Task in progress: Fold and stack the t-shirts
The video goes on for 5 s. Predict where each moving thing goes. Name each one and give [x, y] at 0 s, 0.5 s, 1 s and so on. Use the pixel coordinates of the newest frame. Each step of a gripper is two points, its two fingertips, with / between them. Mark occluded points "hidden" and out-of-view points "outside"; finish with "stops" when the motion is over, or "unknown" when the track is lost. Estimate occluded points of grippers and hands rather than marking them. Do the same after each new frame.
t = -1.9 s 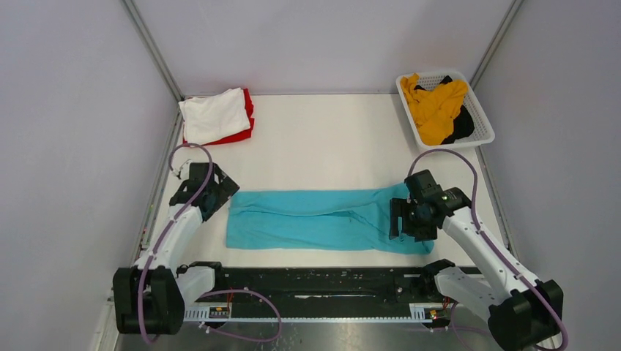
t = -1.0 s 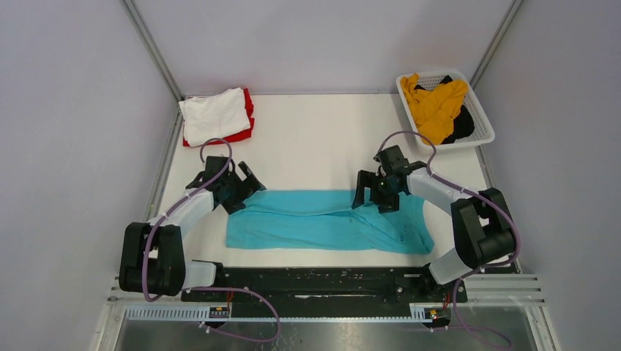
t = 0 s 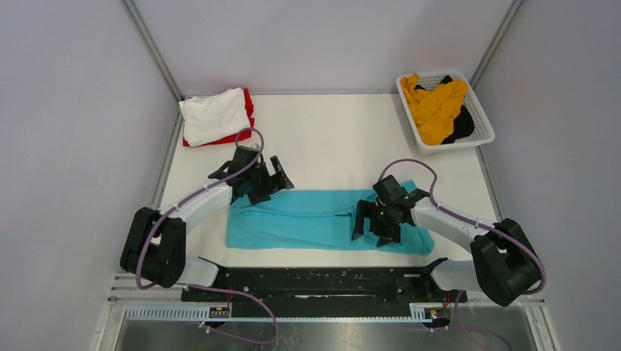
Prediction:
turquoise t-shirt: [330, 220] [325, 206] [324, 191] [320, 192] [320, 192] [320, 192] [321, 181] [321, 181] [321, 181] [321, 184] [321, 189]
robot's left gripper: [271, 197]/[292, 186] [284, 213]/[306, 202] [318, 218]/[340, 210] [310, 228]/[334, 221] [288, 218]/[312, 210] [269, 215]/[292, 204] [276, 221]/[297, 212] [286, 251]/[298, 249] [297, 254]/[298, 254] stops
robot's right gripper: [352, 237]/[377, 243] [350, 187]/[372, 199] [330, 152]/[351, 161] [322, 143]/[344, 148] [332, 149]/[356, 152] [316, 202]/[340, 203] [316, 179]/[339, 183] [337, 210]/[360, 213] [340, 251]/[355, 252] [353, 257]/[353, 257] [349, 261]/[349, 261]

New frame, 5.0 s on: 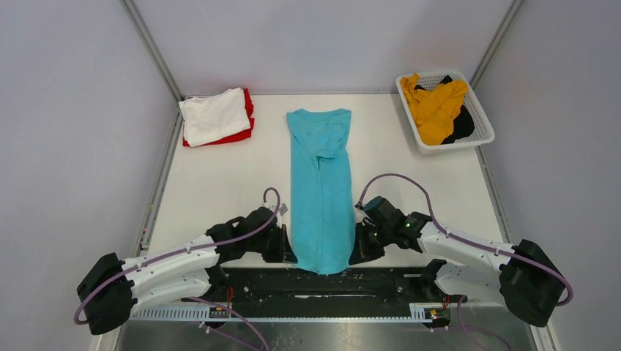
turquoise t-shirt: [321, 190] [321, 170] [321, 164] [321, 161] [321, 161] [321, 161] [321, 161] [322, 167] [329, 196] stops
robot's left gripper: [296, 260]/[297, 260] [302, 204]/[302, 204] [297, 178]/[298, 178] [295, 169]/[298, 168] [277, 174]/[300, 166] [282, 213]/[297, 208] [296, 210]/[298, 209] [298, 210]/[298, 210] [294, 240]/[294, 240] [295, 220]/[295, 220] [295, 176]/[295, 176]
robot's right gripper: [350, 262]/[350, 262] [344, 210]/[344, 210] [343, 180]/[343, 180] [343, 166]/[343, 166] [342, 171]/[362, 178] [346, 197]/[365, 205] [349, 206]/[358, 209] [350, 208]/[351, 208] [354, 248]/[354, 248] [357, 230]/[357, 230] [363, 194]/[363, 194]

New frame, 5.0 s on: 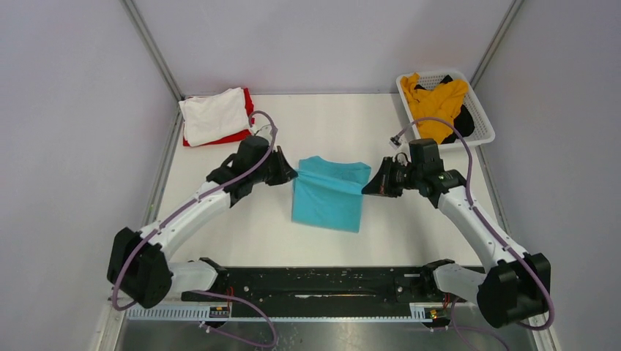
turquoise t-shirt: [330, 194] [332, 185] [334, 183] [334, 183] [338, 183] [318, 170] [279, 138] [256, 109] [245, 99] [239, 99] [229, 105]
robot's left gripper: [295, 174]/[296, 174] [305, 153]/[305, 152] [296, 151]/[318, 145] [291, 176]/[314, 171] [315, 177]/[320, 176] [294, 155]/[295, 155] [258, 112]/[259, 112] [245, 88]/[246, 88] [235, 78]/[236, 79] [225, 78]/[227, 78] [212, 93]/[213, 93]
robot's right gripper: [363, 191]/[363, 191] [367, 169]/[367, 169] [358, 148]/[377, 159] [371, 165]/[391, 175] [381, 169]/[403, 178] [390, 169]/[415, 177] [396, 169]/[421, 178] stops

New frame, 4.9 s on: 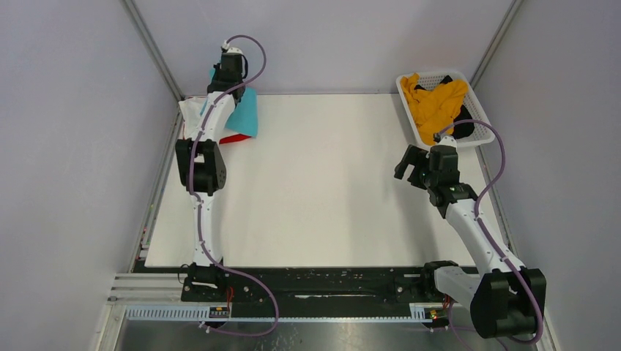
turquoise t-shirt: [230, 105] [223, 107] [219, 109] stops
robot's left gripper: [214, 89]/[215, 89] [200, 93]/[201, 93] [194, 98]/[196, 98] [186, 103]/[211, 102] [217, 105]/[239, 94] [240, 125]/[254, 107] [235, 118]/[251, 101] [207, 109]/[222, 91] [206, 130]/[217, 109] [196, 123]/[211, 101] [210, 143]/[234, 130]
robot's right gripper: [397, 168]/[422, 176] [397, 169]/[422, 178] [397, 170]/[421, 178] [396, 170]/[421, 179] [396, 171]/[421, 179] [396, 171]/[421, 179] [396, 171]/[421, 179] [396, 171]/[421, 180] [396, 171]/[421, 180] [397, 169]/[422, 178] [408, 173]/[432, 184]

